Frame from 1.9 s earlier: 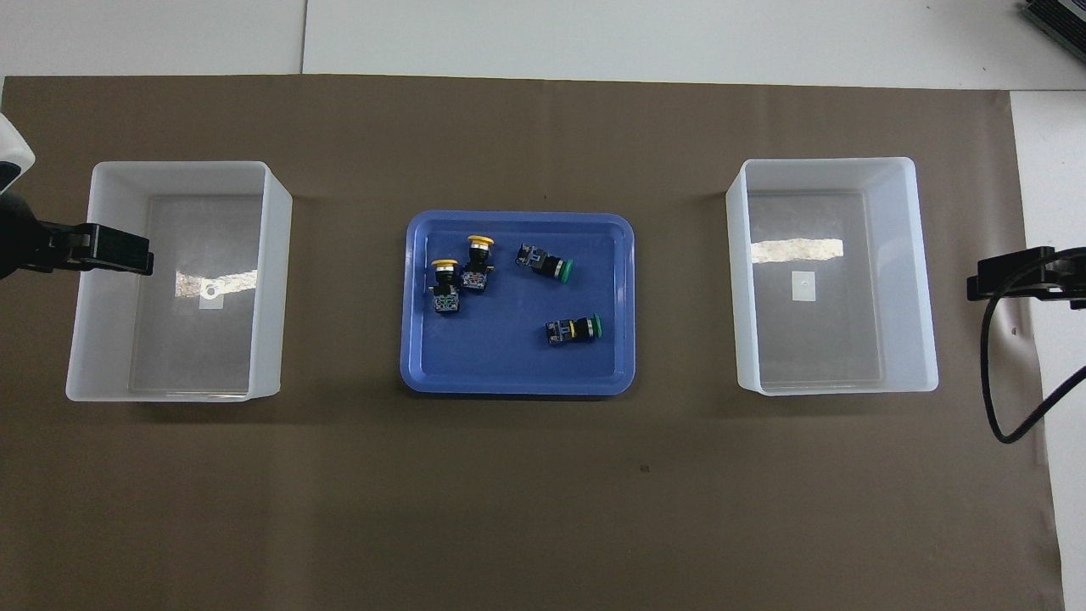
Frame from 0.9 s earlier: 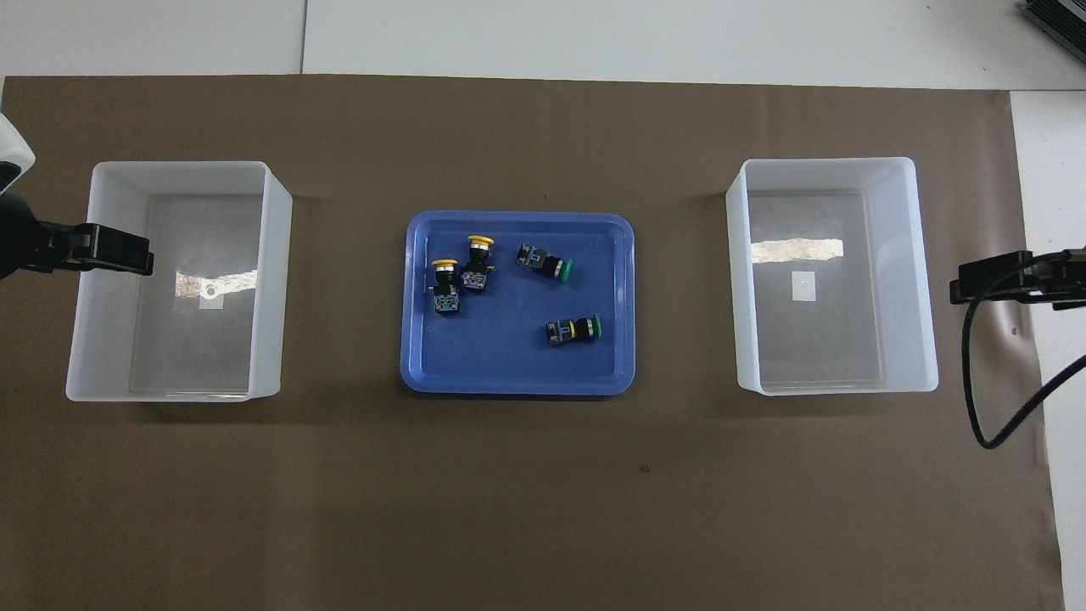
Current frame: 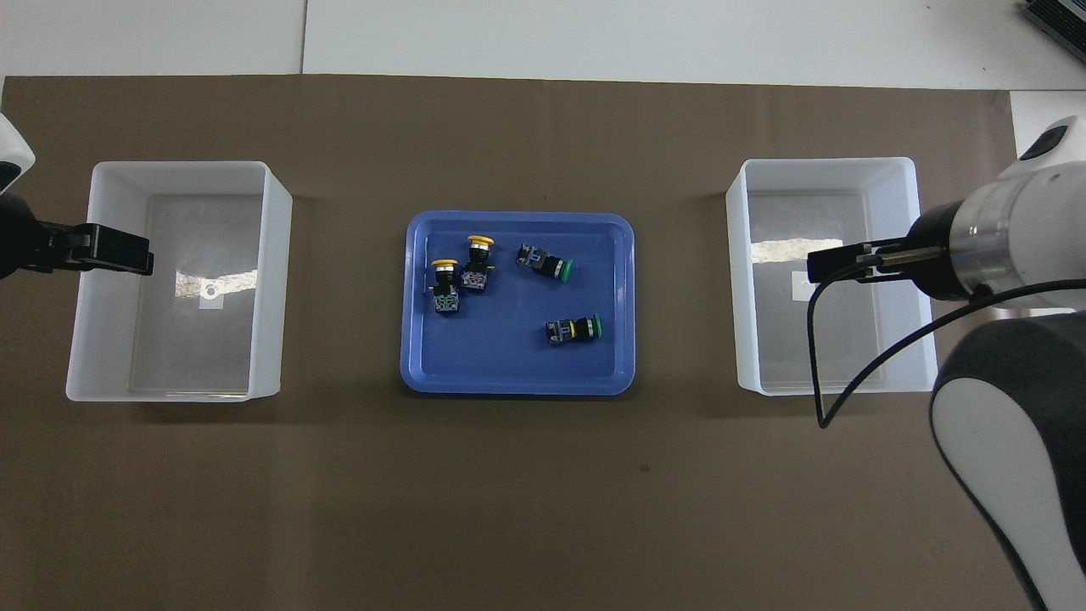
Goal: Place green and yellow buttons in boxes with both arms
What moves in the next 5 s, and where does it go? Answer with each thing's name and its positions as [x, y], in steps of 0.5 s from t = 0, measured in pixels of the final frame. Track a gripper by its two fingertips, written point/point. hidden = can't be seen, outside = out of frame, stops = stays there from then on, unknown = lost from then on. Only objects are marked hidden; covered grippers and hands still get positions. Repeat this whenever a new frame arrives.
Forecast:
green push button: [545, 263] [545, 263] [545, 263] [545, 263] [545, 263] [545, 262] [556, 257] [687, 239] [833, 243] [833, 253] [828, 270]
robot's right gripper: [896, 261]/[812, 269] [725, 253]/[655, 273] [616, 257]/[561, 292] [555, 253]/[511, 294] [553, 252]/[519, 287] [544, 256]/[527, 274] [551, 254]/[536, 269] [718, 220]/[695, 233] [839, 232]/[817, 241] [839, 247]/[819, 255] [854, 240]/[815, 253]

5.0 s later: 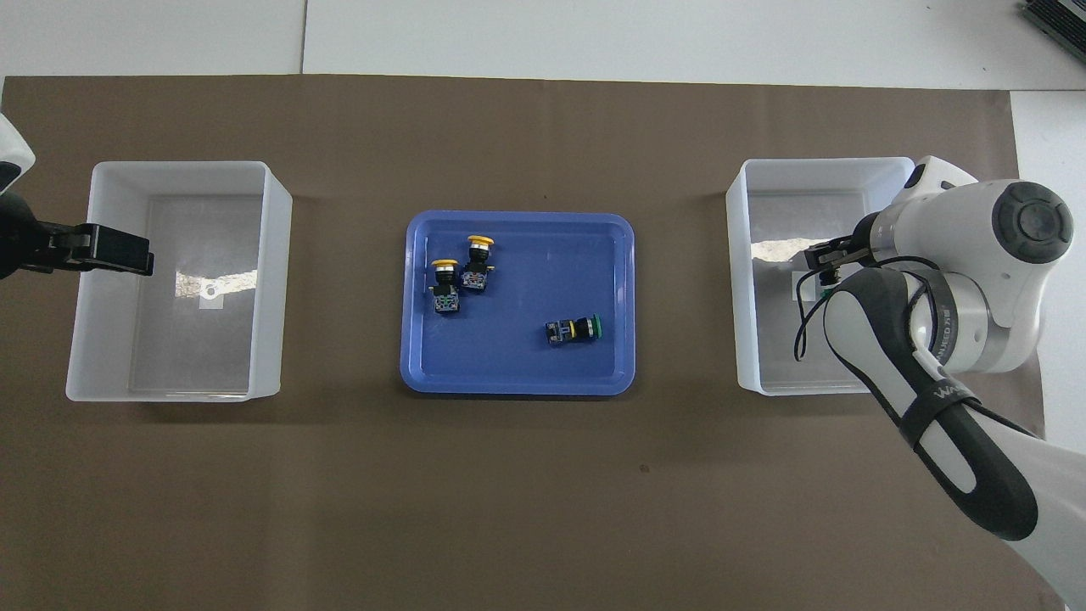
green push button: [574, 329] [574, 329] [574, 329] [574, 329] hidden hidden hidden hidden [636, 299] [755, 281] [816, 278]
robot's left gripper: [142, 262]/[47, 261] [142, 262]/[47, 261] [142, 262]/[47, 261] [142, 262]/[47, 261] [142, 262]/[47, 261] [144, 263]/[50, 261] [264, 255]/[178, 252] [402, 256]/[337, 255] [439, 263]/[385, 261] [460, 270]/[414, 269] [468, 288]/[433, 289]
robot's right gripper: [851, 241]/[816, 253] [842, 223]/[776, 225] [720, 248]/[658, 219] [601, 305]/[557, 257] [569, 332]/[527, 289] [579, 346]/[536, 304] [583, 348]/[541, 306] [572, 338]/[552, 319] [599, 314]/[583, 300] [784, 263]/[761, 255] [832, 274]/[811, 270]

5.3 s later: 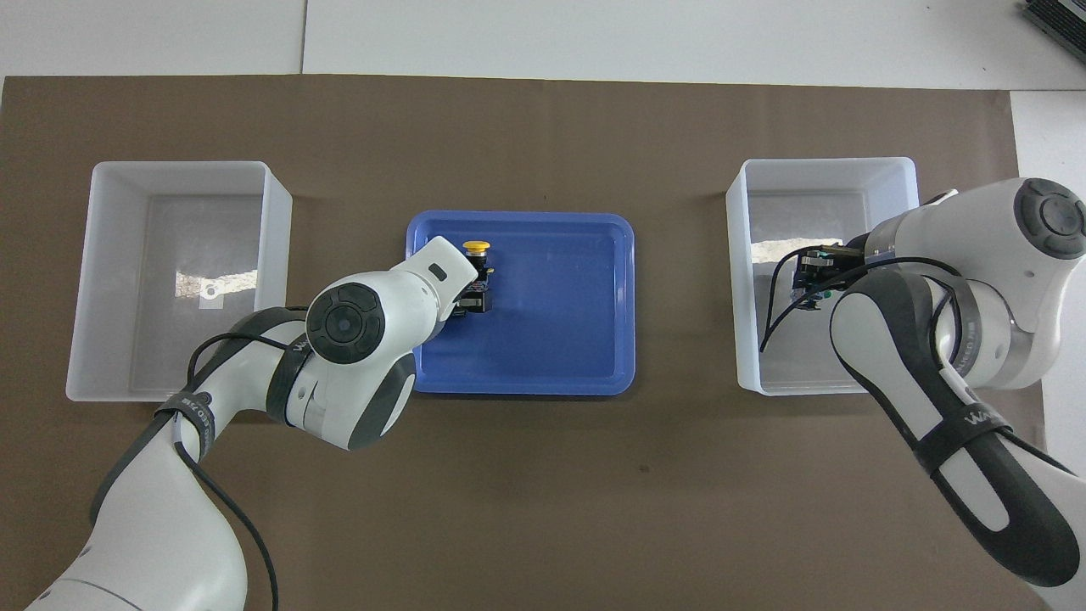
yellow push button: hidden hidden hidden hidden [183, 205] [133, 222] [178, 255] [180, 256] hidden [180, 256] [180, 256]
robot's left gripper: [467, 293]/[434, 293] [461, 309]/[422, 309] [446, 310]/[421, 311] [372, 274]/[343, 276] [157, 217]/[125, 219] [153, 248]/[123, 249] [181, 269]/[150, 270] [188, 243]/[118, 242] [294, 225]/[221, 218] [454, 251]/[389, 247] [498, 267]/[439, 264]
robot's right gripper: [820, 283]/[799, 279] [843, 284]/[785, 273] [912, 239]/[840, 231] [1042, 281]/[950, 269] outside/[990, 295] [1083, 300]/[983, 292] stops

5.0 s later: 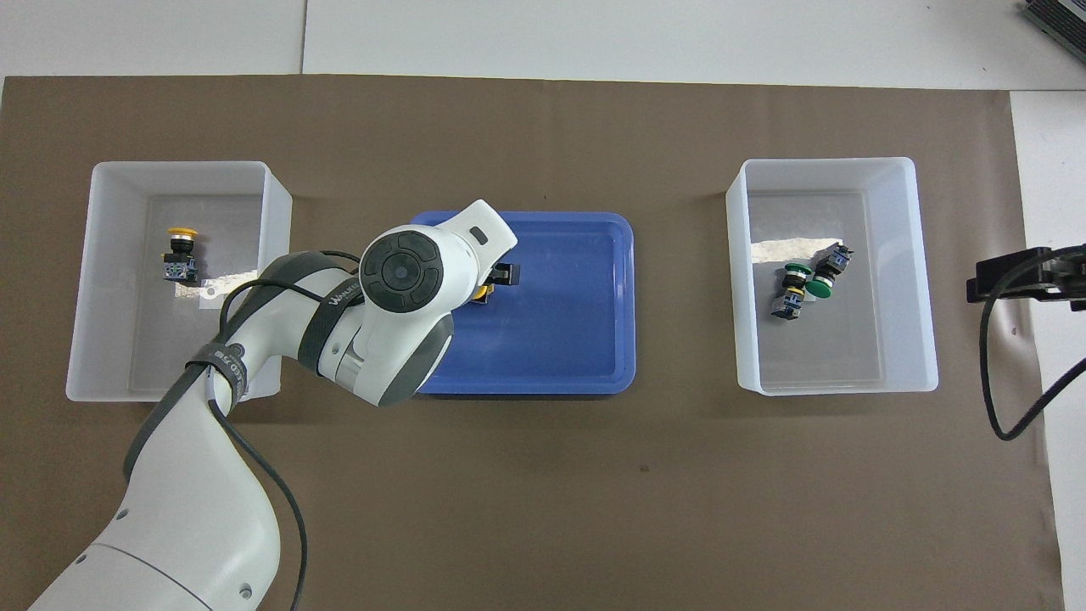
yellow push button: [477, 287] hidden hidden hidden [222, 238] [207, 253] [212, 263] [221, 271] stops
robot's left gripper: [498, 268]/[438, 265] [505, 283]/[451, 281] [495, 280]/[464, 280] [353, 241]/[316, 244] [236, 241]/[198, 244] [218, 265]/[183, 269] [219, 272]/[187, 275] [235, 289]/[198, 290] [228, 269]/[166, 271] [166, 217]/[88, 219] [118, 213]/[24, 212]

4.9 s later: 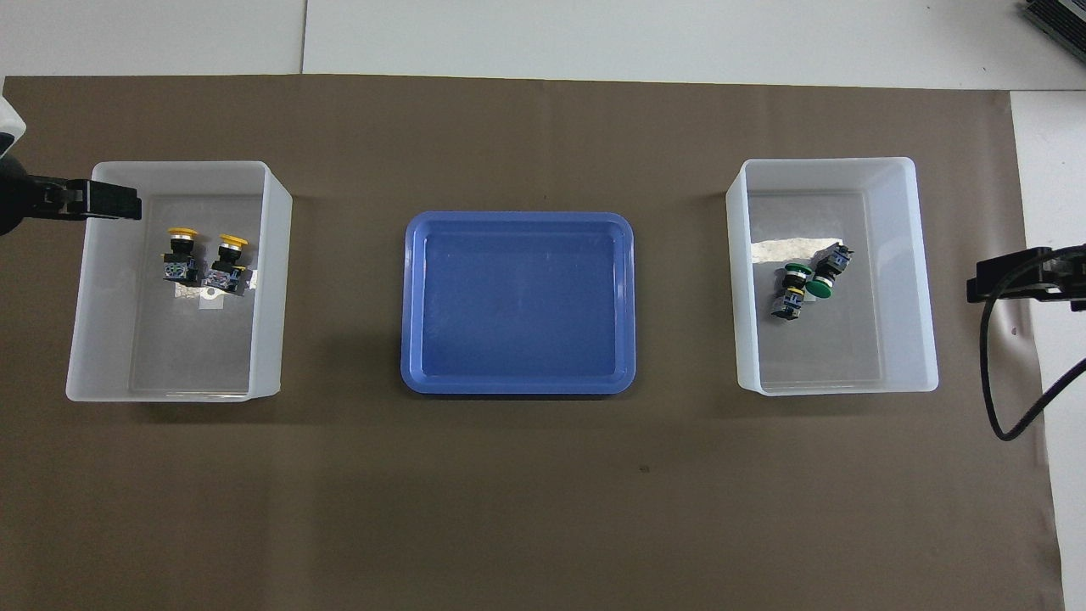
robot's left gripper: [127, 207]/[35, 206] [104, 256]/[5, 255] [88, 273]/outside [78, 272]/outside [73, 278]/outside [76, 284]/outside [82, 293]/outside stops

